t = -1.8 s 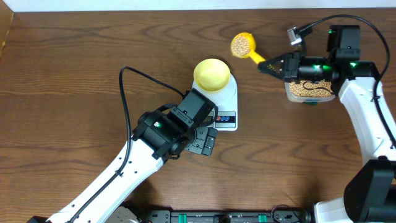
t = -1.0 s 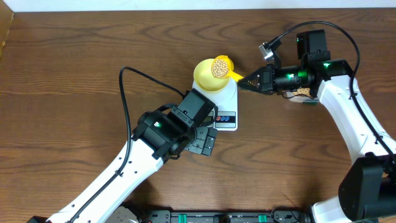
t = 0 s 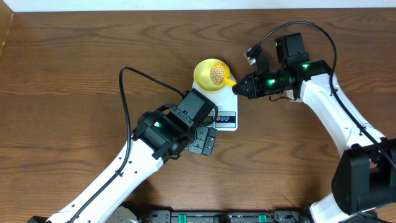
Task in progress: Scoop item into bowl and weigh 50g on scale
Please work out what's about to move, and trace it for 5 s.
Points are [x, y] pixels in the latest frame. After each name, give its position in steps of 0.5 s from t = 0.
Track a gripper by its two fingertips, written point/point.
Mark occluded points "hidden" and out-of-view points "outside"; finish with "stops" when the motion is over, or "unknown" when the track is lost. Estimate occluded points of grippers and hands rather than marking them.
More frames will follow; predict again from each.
yellow scoop: [221, 75] [221, 73] [218, 76] [217, 72] [217, 70] [217, 70] [217, 70] [215, 63] hidden hidden hidden
robot's right gripper: [234, 89]/[234, 89] [233, 87]/[233, 87] [229, 90]/[229, 90] [229, 86]/[229, 86] [230, 85]/[230, 85] [231, 86]/[231, 86] [229, 85]/[229, 85] [229, 83]/[229, 83] [248, 63]/[248, 63] [319, 86]/[319, 86] [319, 91]/[319, 91]

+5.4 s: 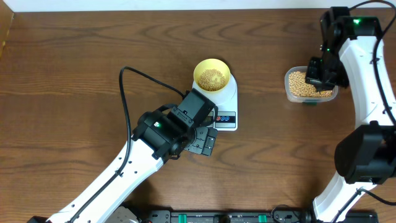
yellow scoop: [322, 84] [325, 88] [325, 89] [322, 89] [314, 87] [311, 88] [309, 87] [307, 86] [307, 87] [305, 85] [305, 84]
robot's right gripper: [320, 89]/[320, 89] [323, 89]/[323, 89] [322, 89]/[322, 89] [318, 91]/[318, 91] [309, 92]/[309, 92] [313, 92]/[313, 92] [308, 92]/[308, 92] [312, 95]/[312, 95] [315, 95]/[315, 95] [311, 94]/[311, 94] [312, 93]/[312, 93]

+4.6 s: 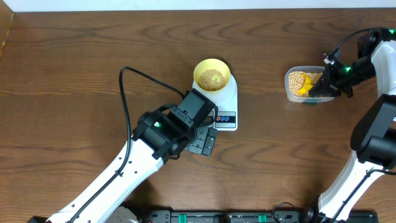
yellow scoop: [304, 84] [305, 84] [308, 82] [311, 81] [313, 76] [307, 67] [288, 63] [256, 66] [228, 66] [223, 66] [222, 71]
robot's right gripper: [311, 94]/[311, 94] [313, 93]/[313, 93] [318, 91]/[318, 91] [324, 92]/[324, 92] [327, 90]/[327, 90] [324, 81]/[324, 81] [299, 76]/[299, 76] [264, 79]/[264, 79] [247, 79]/[247, 79] [240, 75]/[240, 75] [242, 80]/[242, 80]

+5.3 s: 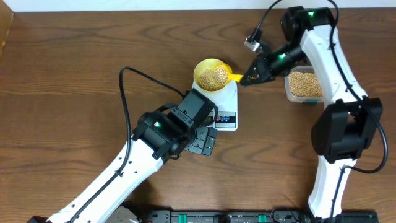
yellow scoop: [224, 74] [215, 81] [217, 72] [220, 72] [218, 72] [216, 72] [215, 72] [217, 70] [218, 67] stops
robot's right gripper: [242, 84]/[242, 84] [235, 87]/[235, 87] [235, 80]/[235, 80] [237, 80]/[237, 80] [233, 81]/[233, 81] [232, 79]/[232, 79] [229, 80]/[229, 80] [232, 78]/[232, 78] stops

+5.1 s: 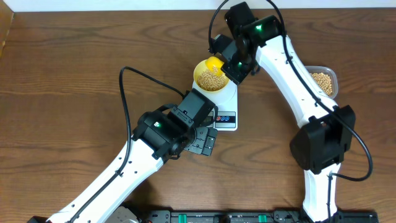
yellow scoop: [216, 66] [216, 64] [216, 62] [213, 63] [240, 43] [309, 25] [366, 1] hidden hidden [268, 33] [235, 56]
robot's right gripper: [232, 74]/[232, 74] [231, 72]/[231, 72] [233, 72]/[233, 72] [230, 73]/[230, 73] [262, 54]/[262, 54] [319, 44]/[319, 44] [367, 16]/[367, 16] [379, 3]/[379, 3] [339, 13]/[339, 13] [277, 50]/[277, 50] [251, 73]/[251, 73]

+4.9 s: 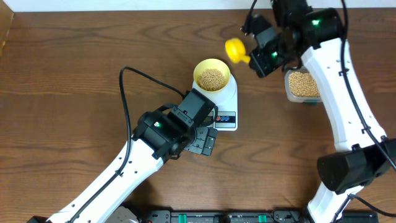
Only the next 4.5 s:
yellow scoop: [238, 52] [227, 67] [220, 66] [219, 68] [217, 72] [217, 68] [217, 67] [217, 70] stops
robot's right gripper: [252, 66]/[252, 66] [241, 79]/[241, 79] [237, 76]/[237, 76] [233, 79]/[233, 79] [232, 83]/[232, 83] [231, 77]/[231, 77] [232, 78]/[232, 78] [231, 81]/[231, 81] stops

